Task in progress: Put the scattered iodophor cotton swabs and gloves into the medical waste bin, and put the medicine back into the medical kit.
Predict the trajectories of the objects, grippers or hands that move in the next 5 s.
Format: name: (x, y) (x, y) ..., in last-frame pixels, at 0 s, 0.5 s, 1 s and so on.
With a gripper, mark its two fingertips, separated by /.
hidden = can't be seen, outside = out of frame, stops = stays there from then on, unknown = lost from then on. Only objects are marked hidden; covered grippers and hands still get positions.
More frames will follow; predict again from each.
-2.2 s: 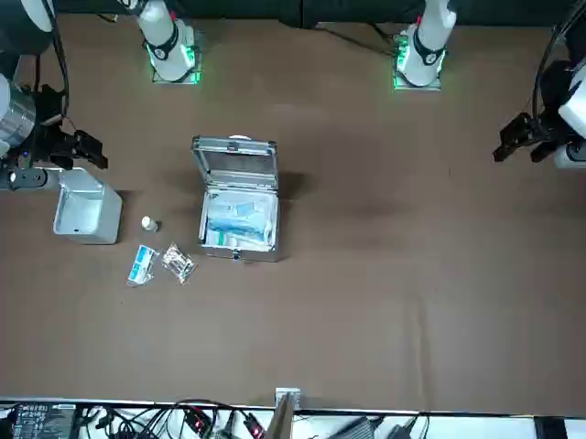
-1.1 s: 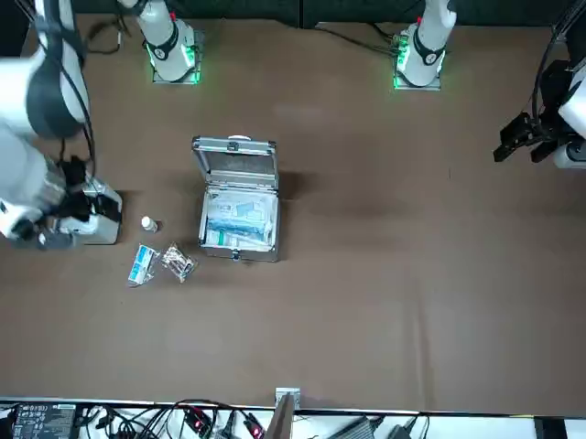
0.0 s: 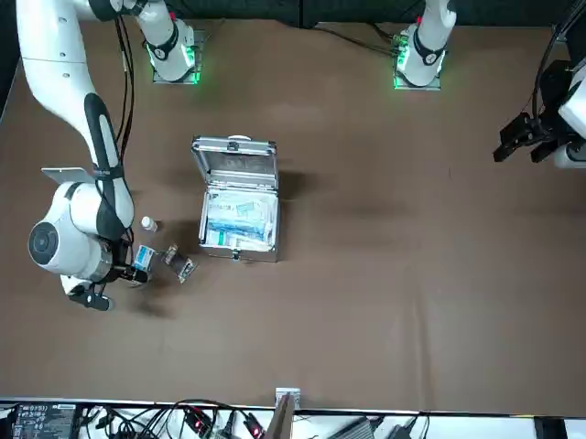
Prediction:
blue and white glove packet: (142, 265) (142, 265) (142, 265) (142, 265) (139, 271) (116, 251) (89, 224) (76, 211) hidden hidden hidden
left gripper: (145, 282)/(146, 271) (147, 284)/(150, 272) (147, 284)/(150, 273) (145, 282)/(146, 277) (140, 285)/(142, 279) (116, 264)/(118, 259) (89, 238)/(90, 233) (79, 222)/(80, 217) (93, 221)/(93, 214) (136, 247)/(137, 238) (175, 271)/(179, 261)

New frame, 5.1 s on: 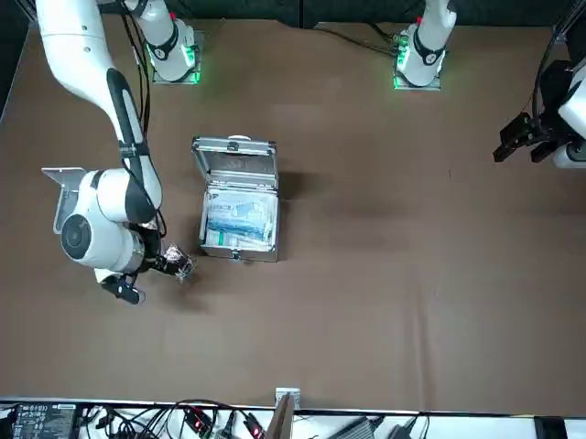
clear packet of iodophor cotton swabs: (179, 262) (179, 262) (179, 262) (179, 262) (179, 264) (179, 267) (176, 274) (126, 277) (75, 255) (75, 236) (85, 219)
left gripper: (181, 275)/(186, 264) (187, 281)/(194, 269) (191, 282)/(200, 271) (192, 283)/(201, 271) (191, 281)/(199, 273) (190, 282)/(196, 276) (185, 289)/(189, 284) (140, 284)/(144, 279) (87, 258)/(91, 253) (77, 235)/(77, 225) (77, 212)/(71, 198)

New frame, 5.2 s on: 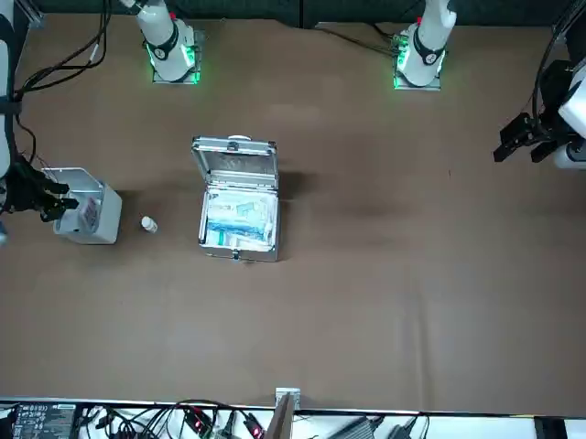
small white medicine bottle: (149, 224) (149, 224) (149, 224) (149, 224) (149, 224) (149, 224) (149, 224) (149, 226) (149, 226) (152, 234) (175, 244)
left gripper: (77, 205)/(69, 189) (104, 214)/(99, 201) (132, 224)/(130, 212) (151, 230)/(150, 219) (152, 229)/(151, 216) (154, 229)/(153, 215) (155, 229)/(154, 215) (156, 227)/(155, 217) (156, 227)/(155, 218) (158, 235)/(157, 226) (182, 246)/(181, 238)

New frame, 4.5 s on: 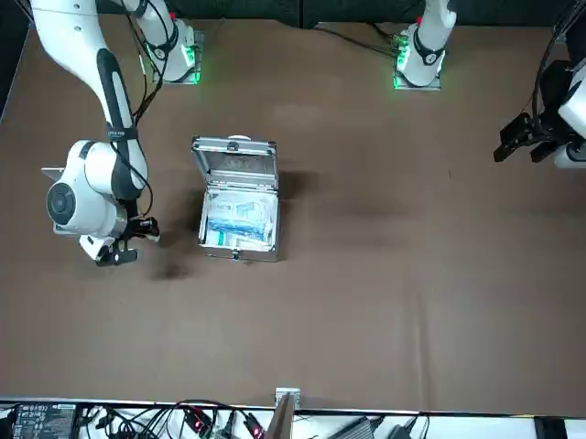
small white medicine bottle: (152, 234) (175, 244) (205, 240) (225, 235) (239, 234) (241, 237) stops
left gripper: (158, 235)/(157, 226) (182, 246)/(181, 238) (211, 242)/(211, 234) (231, 237)/(232, 229) (246, 236)/(247, 228) (249, 241)/(252, 231) (250, 246)/(253, 234) (232, 243)/(235, 230) (184, 216)/(187, 200) (137, 194)/(135, 176) (114, 183)/(110, 165)

